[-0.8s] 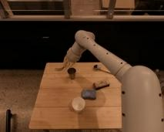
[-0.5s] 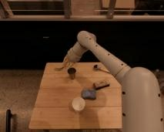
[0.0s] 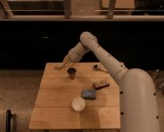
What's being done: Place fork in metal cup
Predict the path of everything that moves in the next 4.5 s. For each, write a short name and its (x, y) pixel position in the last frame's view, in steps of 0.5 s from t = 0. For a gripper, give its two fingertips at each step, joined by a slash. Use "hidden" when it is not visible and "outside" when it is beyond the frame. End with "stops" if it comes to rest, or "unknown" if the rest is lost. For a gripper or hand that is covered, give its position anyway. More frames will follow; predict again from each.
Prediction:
wooden fork: (63, 67) (62, 68) (62, 68) (63, 68) (64, 67) (66, 67) (67, 67) (67, 67) stops
robot's right gripper: (64, 68)/(63, 67) (63, 69)/(62, 68) (62, 70)/(62, 69) (63, 70)/(62, 69) (65, 69)/(64, 68) (66, 69)/(66, 68) (66, 68)/(66, 67) (67, 69)/(67, 68) (68, 70)/(67, 67) (70, 74)/(66, 63)

